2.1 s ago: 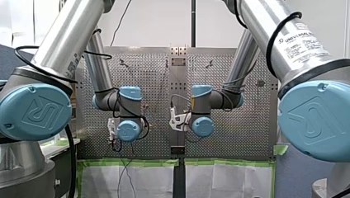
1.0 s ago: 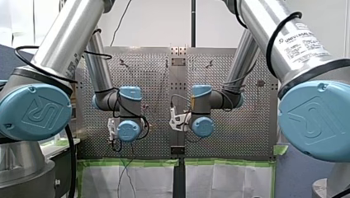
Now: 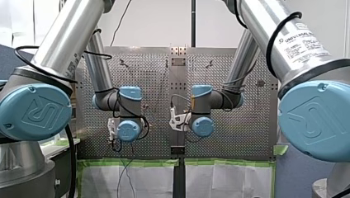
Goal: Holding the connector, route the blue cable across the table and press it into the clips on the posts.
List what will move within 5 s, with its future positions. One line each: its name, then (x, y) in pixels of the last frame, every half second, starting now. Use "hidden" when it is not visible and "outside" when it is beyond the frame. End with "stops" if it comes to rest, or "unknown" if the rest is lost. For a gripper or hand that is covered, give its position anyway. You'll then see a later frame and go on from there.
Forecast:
blue cable: (130, 161) (130, 161) (130, 161) (130, 161) (130, 161) (130, 161) (130, 162) (131, 164) (130, 159) (127, 154) (125, 150)
robot's left gripper: (143, 120) (143, 120) (143, 120) (143, 120) (143, 119) (143, 119) (138, 120) (138, 120) (140, 111) (136, 105) (133, 101)
robot's right gripper: (187, 118) (187, 118) (187, 118) (187, 118) (187, 119) (188, 129) (192, 132) (194, 146) (185, 135) (175, 112) (169, 89)

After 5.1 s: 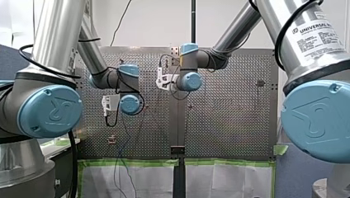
blue cable: (125, 149) (125, 145) (127, 140) (129, 138) (128, 137) stops
robot's left gripper: (132, 99) (124, 91) (121, 73) (119, 64) (117, 63) (114, 62) (113, 61) (113, 61) (112, 65) (111, 67) (110, 68)
robot's right gripper: (169, 85) (163, 80) (158, 70) (156, 68) (152, 62) (149, 66) (150, 62) (151, 60) (153, 60) (156, 58) (155, 58)

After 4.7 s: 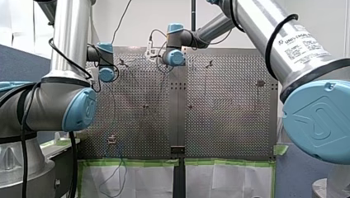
robot's left gripper: (110, 67) (108, 70) (107, 71) (110, 68) (114, 63) (120, 62) (127, 60) (130, 62) (134, 65) (133, 66) (133, 68)
robot's right gripper: (156, 58) (154, 59) (153, 65) (154, 67) (155, 69) (156, 69) (157, 70) stops

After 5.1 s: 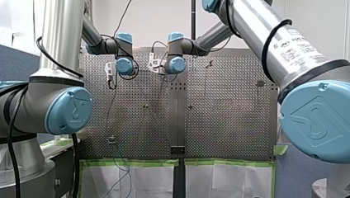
blue cable: (130, 137) (129, 137) (127, 138) (125, 138) (123, 137) (121, 135) (120, 129) (121, 126) (122, 124) stops
robot's left gripper: (132, 69) (130, 71) (129, 78) (128, 84) (131, 93) (133, 103) (136, 111) (137, 108) (135, 106) stops
robot's right gripper: (159, 71) (160, 72) (158, 75) (158, 83) (160, 93) (164, 99) (166, 105) (168, 104) (171, 102) stops

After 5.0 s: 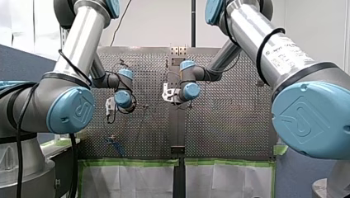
blue cable: (123, 122) (123, 122) (123, 121) (123, 121) (125, 121) (127, 122) (129, 122) stops
robot's left gripper: (132, 107) (132, 103) (132, 101) (135, 101) (143, 100) (151, 103) (154, 106) (157, 109) (158, 104) (158, 106) (158, 107)

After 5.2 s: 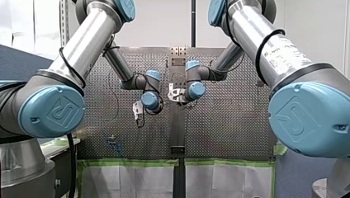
blue cable: (132, 121) (132, 119) (131, 117) (131, 115) (130, 109) (131, 99) (133, 91) (134, 90) (135, 92) stops
robot's left gripper: (158, 108) (158, 107) (159, 105) (157, 99) (157, 86) (156, 71) (157, 53) (158, 56) (161, 63) stops
robot's right gripper: (179, 102) (179, 102) (179, 100) (178, 88) (180, 83) (181, 66) (185, 51) (187, 61) stops

